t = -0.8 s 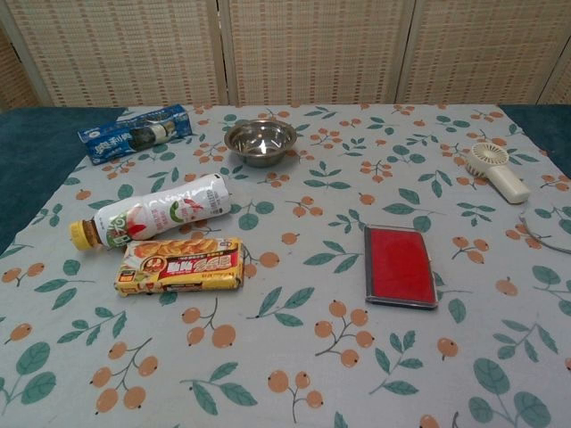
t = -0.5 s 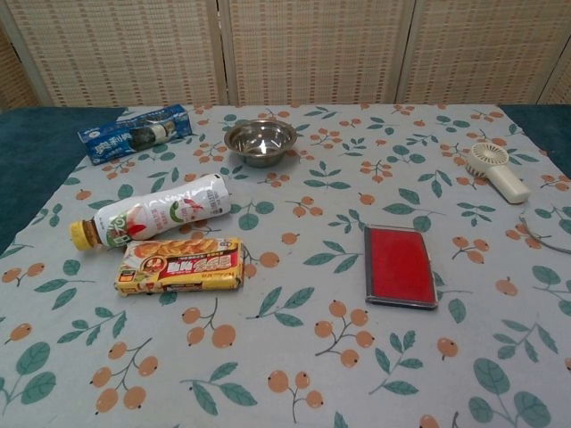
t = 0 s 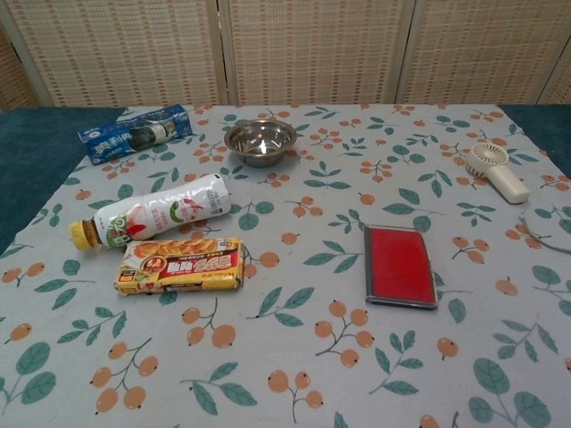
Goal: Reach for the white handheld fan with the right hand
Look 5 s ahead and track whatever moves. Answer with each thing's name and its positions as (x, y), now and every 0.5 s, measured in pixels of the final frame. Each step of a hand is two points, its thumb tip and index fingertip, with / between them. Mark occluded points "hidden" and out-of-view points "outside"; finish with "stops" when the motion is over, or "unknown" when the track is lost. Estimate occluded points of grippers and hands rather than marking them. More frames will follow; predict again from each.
right robot hand: outside outside outside (559, 187)/(523, 157) (554, 180)/(520, 151) (549, 182)/(516, 154) (543, 188)/(510, 161) (541, 193)/(509, 166) (539, 193)/(506, 166) stops

